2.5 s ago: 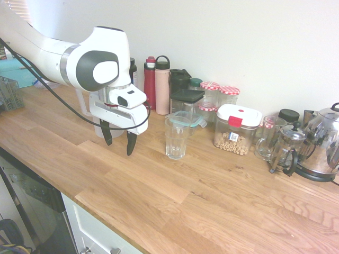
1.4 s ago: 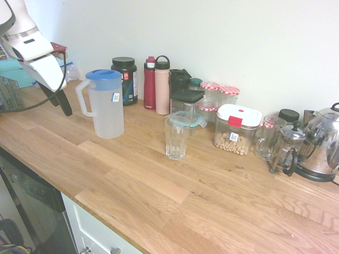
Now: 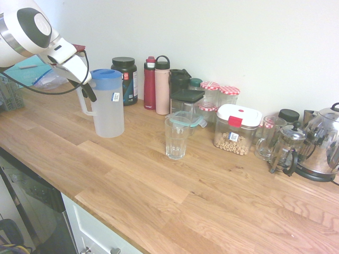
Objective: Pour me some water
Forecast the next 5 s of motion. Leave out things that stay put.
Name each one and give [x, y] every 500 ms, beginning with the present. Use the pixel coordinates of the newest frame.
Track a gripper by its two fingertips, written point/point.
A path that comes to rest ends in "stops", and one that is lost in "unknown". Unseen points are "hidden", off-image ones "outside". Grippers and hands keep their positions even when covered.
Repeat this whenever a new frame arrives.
translucent pitcher with blue lid: [104, 103] [106, 102] [106, 102] [100, 100] [115, 125] [158, 149] [195, 151] [203, 137] [206, 136] [208, 134] [210, 135]
gripper: [93, 95]/[85, 92] [92, 94]/[88, 92] [92, 93]/[91, 93] [82, 91]/[80, 90] [104, 108]/[101, 107] [164, 148]/[160, 147] [213, 129]/[210, 130] [199, 106]/[196, 106] [199, 100]/[196, 101] [196, 103]/[194, 105] [198, 104]/[196, 105]

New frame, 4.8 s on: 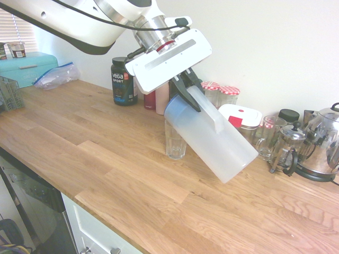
translucent pitcher with blue lid: [210, 133] [209, 134] [208, 130] [206, 146] [198, 153] [179, 128] [135, 106] [97, 100] [102, 95] [108, 102] [107, 102]
gripper: [199, 102]/[197, 103] [198, 104]/[196, 105] [207, 97]/[204, 99] [202, 125]/[199, 125] [186, 140]/[183, 139] [156, 121]/[154, 120] [102, 93]/[100, 92] [73, 91]/[72, 90] [85, 84]/[84, 84] [92, 93]/[91, 92] [91, 92]/[90, 92]

